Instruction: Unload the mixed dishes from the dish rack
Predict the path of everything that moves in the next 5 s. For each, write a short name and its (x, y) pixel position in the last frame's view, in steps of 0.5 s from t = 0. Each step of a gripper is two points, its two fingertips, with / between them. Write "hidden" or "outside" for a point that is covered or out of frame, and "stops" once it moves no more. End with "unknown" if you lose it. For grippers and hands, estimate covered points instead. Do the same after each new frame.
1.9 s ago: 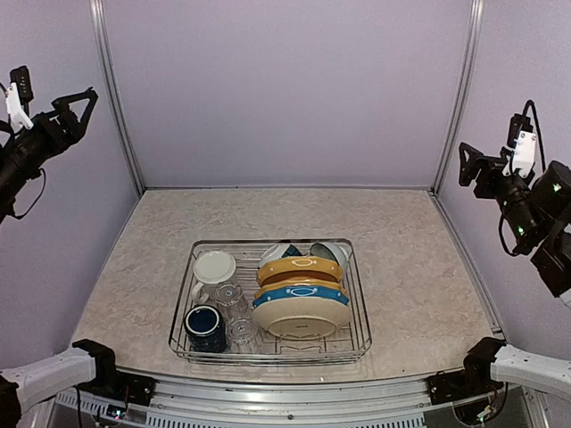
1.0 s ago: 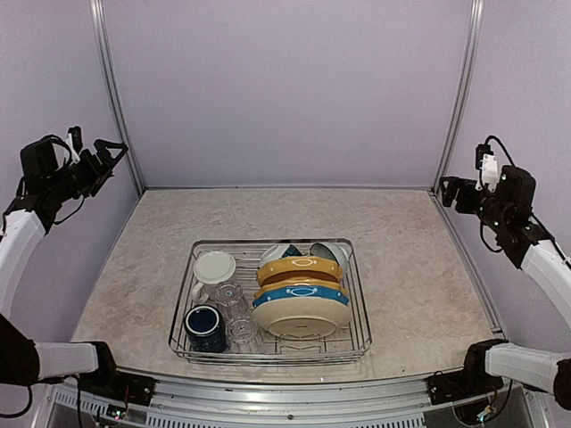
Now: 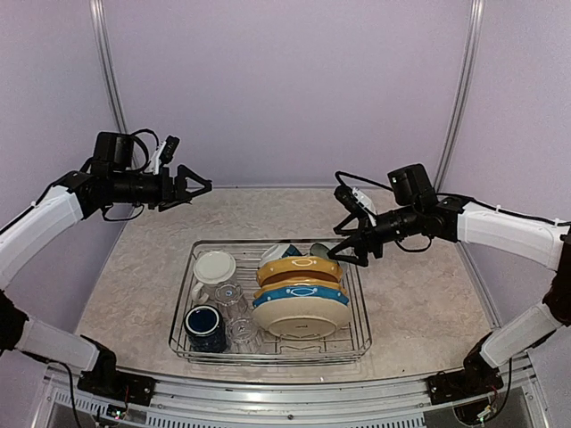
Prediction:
clear drinking glass: (231, 300) (231, 300) (231, 300) (231, 300) (231, 300) (232, 301) (229, 297) (221, 254) (217, 185) (261, 179) (278, 187)
robot's left gripper: (192, 196)/(210, 187) (207, 210)/(228, 205) (213, 219)/(234, 214) (193, 248)/(226, 237) (211, 289)/(253, 281) (214, 294)/(251, 291) (215, 295)/(243, 294) (193, 264)/(223, 256) (185, 186)/(189, 167) (253, 183)/(254, 164) (269, 192)/(270, 172)
robot's right gripper: (329, 256)/(335, 232) (315, 261)/(316, 245) (309, 268)/(310, 252) (316, 227)/(328, 203) (334, 226)/(354, 202) (347, 224)/(369, 199) (349, 223)/(372, 199) (340, 218)/(366, 198) (321, 194)/(341, 188) (302, 185)/(304, 185) (294, 195)/(293, 193)

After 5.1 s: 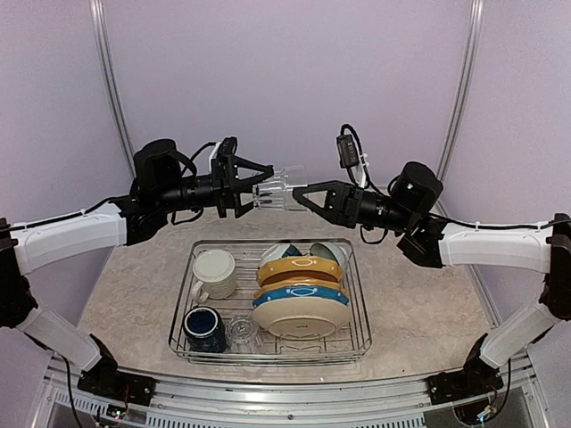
clear drinking glass: (280, 189) (313, 187) (346, 186) (381, 185) (386, 203) (385, 213) stops
robot's left gripper: (270, 192)/(271, 172) (261, 196)/(264, 167) (217, 208)/(229, 181) (206, 222)/(222, 197) (200, 227)/(216, 202) (201, 241)/(220, 217) (205, 252)/(230, 229) (210, 262)/(241, 244) (216, 286)/(252, 278) (215, 316)/(255, 317) (221, 321)/(262, 328)
robot's right gripper: (294, 194)/(293, 193) (292, 198)/(292, 198) (326, 185)/(326, 185) (379, 184)/(380, 184) (382, 199)/(383, 199) (378, 212)/(379, 211) (377, 211)/(378, 211) (372, 209)/(384, 205) (382, 204)/(406, 198) (394, 198)/(425, 194) (399, 183)/(430, 178)

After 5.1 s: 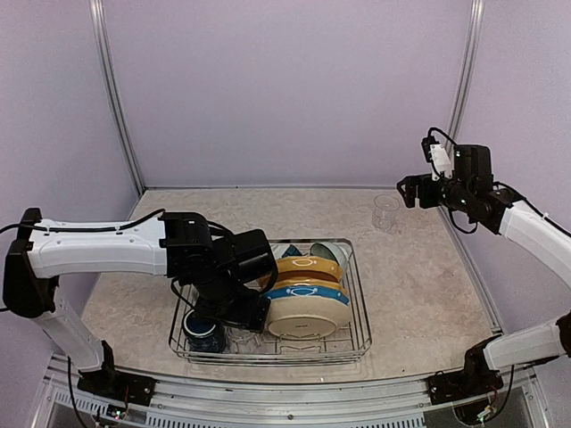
clear drinking glass: (244, 334) (243, 335) (242, 336) (238, 331) (235, 294) (235, 236) (235, 178) (257, 164) (281, 171) (292, 175) (303, 176)
robot's left gripper: (221, 321)/(262, 329) (225, 331)/(260, 340) (227, 330)/(258, 338) (221, 326)/(252, 332) (193, 306)/(222, 311) (160, 256)/(181, 245) (198, 180)/(207, 161) (243, 174)/(246, 153) (270, 185)/(273, 164) (275, 188)/(277, 167) (268, 199)/(277, 169)
robot's right gripper: (398, 185)/(430, 181) (399, 183)/(431, 178) (398, 183)/(430, 178) (397, 183)/(428, 179) (393, 186)/(423, 181) (389, 186)/(418, 182) (348, 182)/(369, 182) (304, 178)/(313, 179) (299, 174)/(302, 175) (302, 175)/(302, 175) (307, 174)/(308, 174)

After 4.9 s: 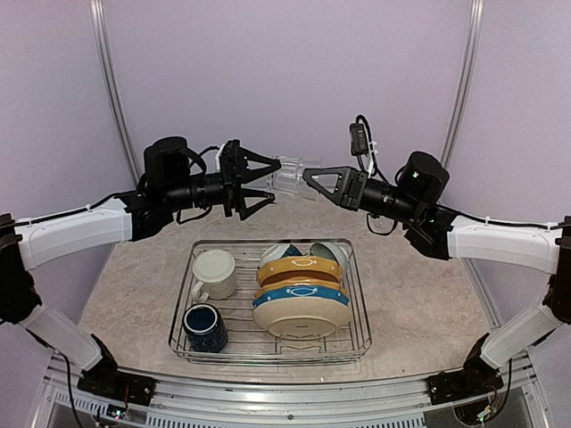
clear drinking glass: (295, 177) (328, 173) (356, 171) (360, 192) (361, 203) (365, 195) (384, 185) (387, 197) (389, 203) stops
robot's left gripper: (273, 195)/(279, 165) (227, 192)/(239, 163) (196, 218)/(217, 193) (199, 242)/(227, 222) (198, 250)/(229, 233) (202, 254)/(234, 238) (204, 257)/(237, 241) (206, 258)/(239, 244) (210, 262)/(242, 248) (200, 275)/(236, 263) (177, 298)/(218, 288)
robot's right gripper: (305, 174)/(305, 174) (323, 177)/(323, 177) (353, 168)/(354, 168) (351, 194)/(352, 193) (353, 206)/(354, 206) (355, 189)/(356, 189) (379, 176)/(380, 175) (383, 192)/(384, 192) (381, 199)/(384, 198) (372, 197)/(391, 192) (377, 210)/(400, 204)

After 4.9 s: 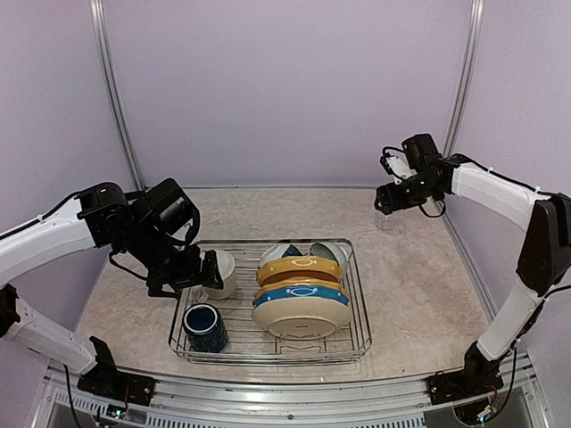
dark blue mug: (205, 329) (205, 329) (205, 329) (205, 329) (206, 330) (203, 325) (200, 288) (206, 216) (240, 190) (263, 194) (265, 190)
robot's left gripper: (182, 295)/(222, 286) (178, 317)/(222, 308) (182, 321)/(227, 315) (182, 327)/(226, 323) (187, 329)/(225, 325) (183, 323)/(221, 319) (180, 290)/(215, 278) (190, 226)/(205, 201) (235, 198)/(237, 169) (258, 209)/(260, 180) (262, 200)/(261, 172)
robot's right gripper: (376, 206)/(399, 200) (378, 214)/(400, 208) (377, 216)/(399, 210) (377, 216)/(399, 211) (377, 216)/(399, 211) (380, 210)/(403, 205) (374, 211)/(395, 209) (346, 200)/(363, 202) (291, 190)/(300, 187) (270, 195)/(272, 193) (271, 188)/(270, 188)

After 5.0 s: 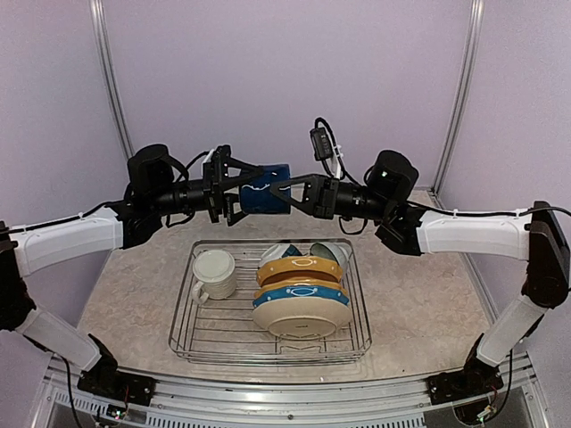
dark blue mug: (265, 189) (281, 191) (319, 189) (345, 202) (352, 212) (354, 217) stops
robot's left gripper: (262, 201)/(261, 171) (222, 204)/(230, 173) (201, 224)/(219, 197) (211, 242)/(238, 221) (206, 249)/(239, 234) (201, 254)/(241, 246) (191, 275)/(230, 271) (195, 281)/(231, 281) (204, 291)/(235, 294) (211, 294)/(228, 296) (216, 294)/(222, 295)
robot's right gripper: (271, 189)/(270, 188) (277, 193)/(278, 193) (311, 181)/(313, 180) (334, 204)/(335, 203) (346, 218)/(348, 218) (339, 217)/(352, 212) (339, 201)/(359, 194) (342, 197)/(362, 191) (343, 199)/(363, 193) stops

